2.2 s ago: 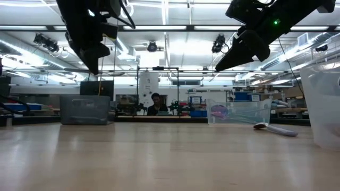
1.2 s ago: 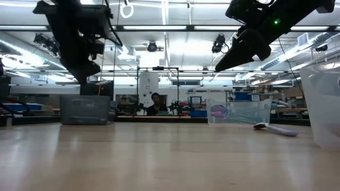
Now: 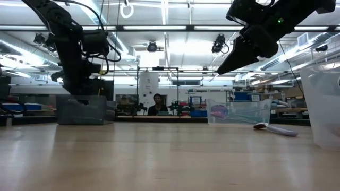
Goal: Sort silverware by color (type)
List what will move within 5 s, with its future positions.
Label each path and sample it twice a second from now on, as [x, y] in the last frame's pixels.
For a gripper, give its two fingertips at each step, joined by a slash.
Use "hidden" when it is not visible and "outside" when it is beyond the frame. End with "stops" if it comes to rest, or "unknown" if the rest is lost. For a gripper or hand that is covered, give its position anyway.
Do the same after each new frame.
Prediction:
gray-handled metal spoon: [276, 129] [276, 129] [276, 129] [276, 129] [276, 129] [276, 129] [276, 129] [276, 129] [275, 128] [275, 126] [264, 121]
robot's left gripper: [83, 102]/[87, 104] [108, 92]/[112, 92] [148, 54]/[152, 50] [155, 40]/[158, 34] [158, 33]/[160, 27] [158, 33]/[160, 27] [157, 34]/[160, 29] [156, 38]/[159, 33] [150, 52]/[152, 48] [143, 63]/[144, 59] [153, 82]/[155, 77]
robot's right gripper: [219, 72]/[219, 71] [221, 75]/[221, 74] [224, 80]/[225, 79] [227, 86]/[229, 86] [236, 96]/[238, 97] [236, 97]/[238, 97] [252, 105]/[256, 105] [269, 132]/[275, 130] [272, 131]/[274, 130] [261, 127]/[262, 127] [249, 120]/[249, 120]

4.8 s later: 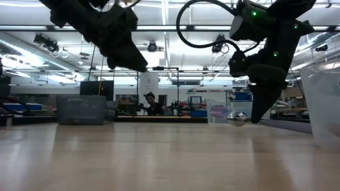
gray-handled metal spoon: [274, 124] [249, 116] [205, 74] [188, 28] [184, 16] [184, 14] [182, 18] [181, 22] [174, 34] [152, 60] [128, 70]
robot's left gripper: [145, 69]/[146, 64] [165, 97]/[170, 94] [175, 88]/[179, 83] [188, 53]/[191, 46] [191, 36]/[193, 27] [192, 29]/[192, 27] [192, 34]/[192, 32] [190, 39]/[191, 37] [179, 49]/[180, 47] [152, 78]/[153, 78] [125, 81]/[127, 80]
robot's right gripper: [255, 122]/[255, 122] [233, 112]/[233, 112] [194, 65]/[194, 65] [182, 17]/[182, 17] [180, 2]/[180, 2] outside [180, 6]/[180, 8] [190, 15]/[190, 25] [206, 45]/[207, 52] [217, 70]/[219, 77] [220, 85]/[221, 89]

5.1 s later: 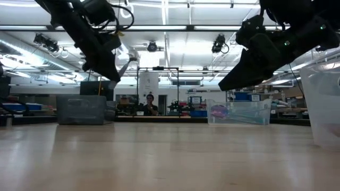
gray-handled metal spoon: [123, 71] [104, 77] [91, 83] [87, 91] [81, 99] hidden hidden hidden hidden hidden hidden
gray plastic bin: [86, 110] [86, 110] [86, 110] [86, 110] [79, 110] stops
robot's left gripper: [120, 81]/[121, 81] [95, 87]/[96, 87] [83, 92]/[84, 92] [77, 103]/[78, 103] [72, 112]/[74, 112] [71, 112]/[77, 111] [98, 95]/[102, 94] [124, 75]/[127, 72] [126, 54]/[127, 51] [113, 45]/[112, 40] [103, 43]/[102, 39]
robot's right gripper: [220, 85]/[221, 89] [222, 86]/[223, 89] [222, 87]/[223, 90] [227, 72]/[227, 76] [248, 47]/[248, 52] [250, 48]/[251, 53] [256, 48]/[256, 53] [258, 41]/[258, 48] [267, 19]/[263, 30] [269, 22]/[264, 35] [268, 8]/[263, 23]

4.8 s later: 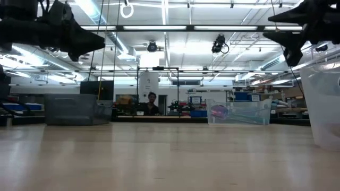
robot's left gripper: [105, 45]/[105, 40] [99, 40]/[98, 36] [97, 36]/[97, 33] [96, 45]/[98, 42] [97, 50]/[99, 47] stops
robot's right gripper: [268, 22]/[263, 36] [268, 15]/[262, 28] [262, 16]/[259, 27] [268, 10]/[263, 22] [261, 37]/[258, 45] stops

